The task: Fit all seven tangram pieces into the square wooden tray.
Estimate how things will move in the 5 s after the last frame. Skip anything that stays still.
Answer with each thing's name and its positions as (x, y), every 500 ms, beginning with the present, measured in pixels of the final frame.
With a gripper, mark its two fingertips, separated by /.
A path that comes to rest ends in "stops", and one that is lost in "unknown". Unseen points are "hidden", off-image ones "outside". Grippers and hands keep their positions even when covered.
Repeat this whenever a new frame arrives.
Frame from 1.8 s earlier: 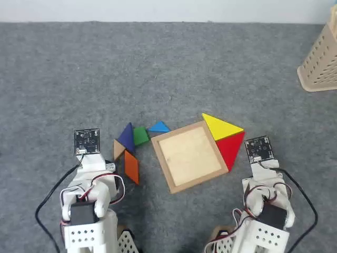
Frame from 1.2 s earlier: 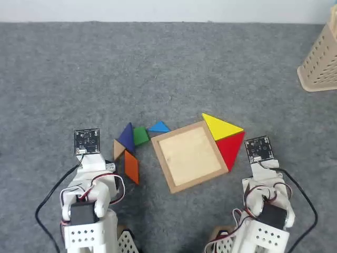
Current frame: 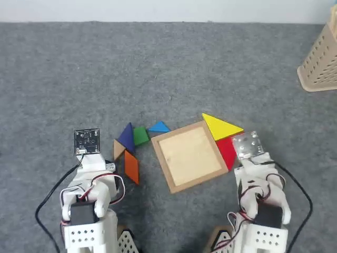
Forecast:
large red triangle: (230, 149) (230, 149) (230, 149) (230, 149) (229, 149) (229, 150) (231, 150) (231, 150) (235, 150) (243, 147) (243, 146)
large yellow triangle: (221, 128) (221, 128) hidden hidden hidden hidden hidden (226, 120) stops
small light blue triangle: (160, 128) (160, 128) (160, 128) (160, 128) (160, 128) (160, 126) (163, 121) stops
right gripper: (246, 172)/(252, 170) (236, 152)/(242, 150) (227, 147)/(232, 145) (217, 141)/(222, 139) (209, 137)/(214, 134) (210, 136)/(214, 134) (213, 132)/(218, 131) (224, 132)/(228, 131) (226, 136)/(230, 136) (238, 137)/(244, 138) (236, 139)/(247, 140)

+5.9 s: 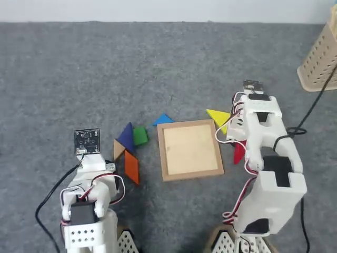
large red triangle: (243, 144) (238, 141) (233, 138) (201, 136) (186, 136) (187, 140) (188, 139) (187, 133) stops
right gripper: (233, 142)/(253, 144) (228, 139)/(248, 139) (224, 136)/(243, 134) (198, 142)/(209, 130) (187, 146)/(191, 130) (189, 149)/(191, 132) (189, 148)/(193, 132) (190, 142)/(193, 125) (191, 140)/(191, 123) (190, 141)/(191, 125) (191, 142)/(192, 125)

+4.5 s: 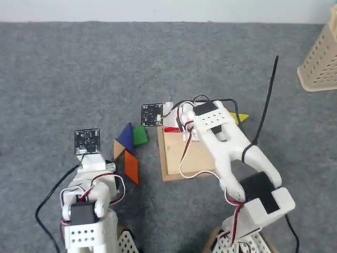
large yellow triangle: (226, 119) (226, 119) (226, 119) (226, 119) (226, 119) (226, 119) (226, 119) (226, 119) (227, 120) (232, 123) (239, 129)
right gripper: (190, 141)/(191, 125) (191, 142)/(192, 125) (192, 148)/(195, 130) (192, 148)/(199, 135) (209, 136)/(219, 125) (227, 124)/(239, 115) (233, 128)/(244, 114) (229, 132)/(238, 114) (227, 131)/(235, 113) (229, 133)/(240, 116) (231, 136)/(245, 121)

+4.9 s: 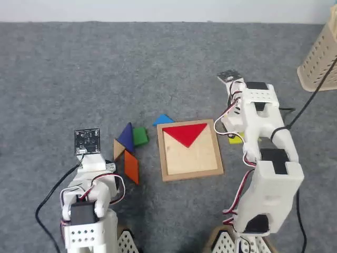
large yellow triangle: (240, 129) (239, 130) hidden (242, 122) (226, 126) (211, 130) (188, 141) (175, 149) (174, 150) (173, 151) (176, 149)
right gripper: (231, 135)/(245, 120) (229, 138)/(242, 123) (231, 145)/(243, 124) (236, 137)/(247, 119) (219, 134)/(232, 121) (201, 131)/(217, 123) (178, 145)/(195, 137) (164, 154)/(181, 145) (163, 155)/(180, 146) (161, 157)/(179, 147) (168, 151)/(185, 143)

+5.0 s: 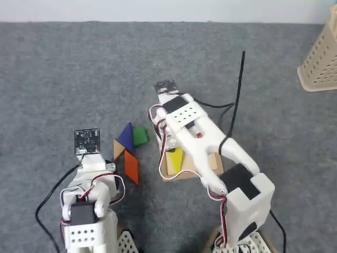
left gripper: (101, 177)/(96, 177) (101, 177)/(96, 177) (101, 177)/(96, 177) (101, 177)/(96, 177) (101, 177)/(96, 177) (101, 177)/(96, 177) (101, 177)/(96, 177) (101, 177)/(96, 177) (101, 177)/(96, 177) (100, 175)/(94, 175) (91, 170)/(86, 170)
right gripper: (168, 151)/(185, 143) (169, 149)/(186, 142) (172, 145)/(188, 138) (177, 142)/(191, 135) (178, 146)/(189, 140) (171, 149)/(180, 144) (193, 133)/(202, 130) (185, 144)/(193, 139) (211, 137)/(219, 134) (242, 176)/(249, 173) (242, 193)/(249, 190)

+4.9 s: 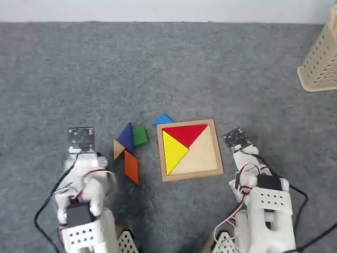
orange parallelogram: (132, 167) (132, 167) (132, 167) (131, 167) (130, 168) (130, 168) (130, 169) (131, 169) (133, 166) (138, 154) hidden
left gripper: (94, 171)/(88, 171) (80, 168)/(75, 166) (120, 154)/(112, 150) (135, 168)/(122, 160) (138, 170)/(122, 161) (139, 171)/(122, 161) (138, 169)/(123, 162) (139, 170)/(124, 163) (141, 168)/(127, 159) (152, 158)/(139, 148) (166, 161)/(158, 149)

